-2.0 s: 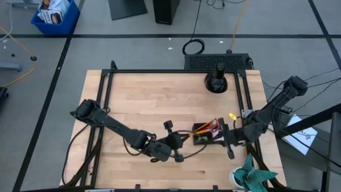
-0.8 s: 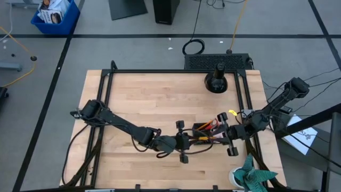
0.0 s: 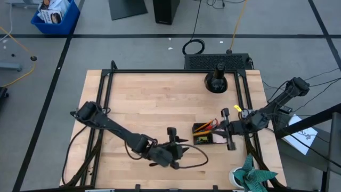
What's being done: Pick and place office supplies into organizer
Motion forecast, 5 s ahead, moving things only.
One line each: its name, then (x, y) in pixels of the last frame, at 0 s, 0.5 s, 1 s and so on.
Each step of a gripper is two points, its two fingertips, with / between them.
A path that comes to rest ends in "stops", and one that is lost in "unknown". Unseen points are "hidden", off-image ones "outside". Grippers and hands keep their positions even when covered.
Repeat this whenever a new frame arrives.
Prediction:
yellow pen: (203, 133) (205, 125) (204, 126) stops
robot's left gripper: (189, 140)/(190, 147) (178, 148)/(179, 156) (175, 153)/(176, 162) (175, 153)/(176, 161) (176, 153)/(176, 162) (176, 153)/(177, 161) (176, 153)/(177, 162) (182, 157)/(183, 166) (197, 157)/(197, 161) (196, 152)/(196, 154) (197, 143)/(196, 150)
robot's right gripper: (210, 131)/(210, 131) (209, 124)/(209, 123) (206, 123)/(207, 123) (202, 125)/(202, 124) (203, 121)/(203, 121) (203, 122)/(204, 121) (202, 125)/(202, 124) (206, 123)/(207, 117) (212, 127)/(212, 126) (214, 130)/(214, 128) (214, 131)/(213, 127)

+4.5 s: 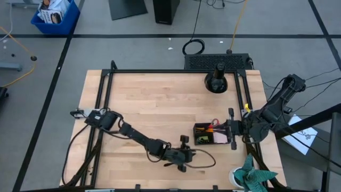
yellow pen: (206, 130) (205, 128) (203, 127) (202, 125) (200, 122) stops
black desk organizer: (212, 133) (211, 132) (210, 130) (208, 128) (206, 125) stops
robot's left gripper: (196, 152)/(196, 154) (197, 143)/(196, 150) (196, 138)/(195, 142) (192, 135)/(191, 139) (189, 134)/(188, 138) (194, 135)/(193, 140) (195, 130)/(194, 135) (188, 121)/(188, 126) (186, 128)/(186, 133) (185, 135)/(185, 140) (185, 136)/(185, 142)
robot's right gripper: (214, 130)/(214, 128) (214, 131)/(213, 127) (213, 130)/(213, 126) (213, 130)/(213, 126) (213, 130)/(213, 126) (213, 130)/(213, 126) (213, 130)/(213, 126) (216, 127)/(216, 123) (233, 118)/(233, 118) (231, 120)/(231, 120) (230, 123)/(230, 123)

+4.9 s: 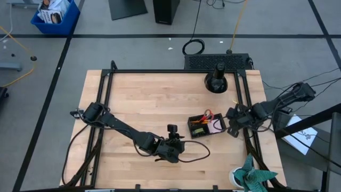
yellow pen: (201, 122) (199, 122) (197, 122) (195, 122) (193, 122) (191, 122) (187, 121) (182, 121) (175, 120) (173, 120) (171, 121)
black desk organizer: (207, 126) (205, 126) (203, 126) (200, 126) (198, 126) (196, 126) (192, 125) (187, 125) (182, 124) (179, 124) (178, 124)
robot's left gripper: (185, 136)/(185, 142) (184, 138)/(185, 143) (184, 138)/(184, 143) (184, 137)/(184, 143) (184, 137)/(184, 142) (183, 138)/(183, 143) (183, 139)/(183, 144) (183, 138)/(183, 144) (183, 139)/(183, 144) (181, 139)/(181, 144) (177, 144)/(177, 150)
robot's right gripper: (231, 122)/(231, 122) (228, 125)/(228, 125) (222, 130)/(222, 130) (218, 134)/(218, 134) (215, 135)/(215, 135) (214, 132)/(214, 132) (209, 128)/(209, 128) (204, 126)/(204, 126) (198, 123)/(198, 123) stops

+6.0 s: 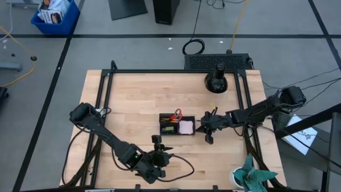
robot's left gripper: (174, 147)/(174, 153) (177, 142)/(177, 145) (172, 128)/(172, 128) (154, 119)/(154, 119) (146, 122)/(146, 122) (142, 119)/(142, 119) (138, 114)/(138, 114) (135, 113)/(135, 113) (137, 114)/(137, 114) (138, 116)/(138, 116) (139, 113)/(139, 114)
robot's right gripper: (196, 131)/(196, 131) (199, 127)/(199, 127) (206, 124)/(206, 124) (206, 123)/(206, 123) (209, 116)/(209, 116) (209, 115)/(209, 115) (213, 112)/(213, 112) (220, 109)/(220, 109) (216, 113)/(216, 113) (214, 116)/(214, 116) (214, 117)/(214, 117)

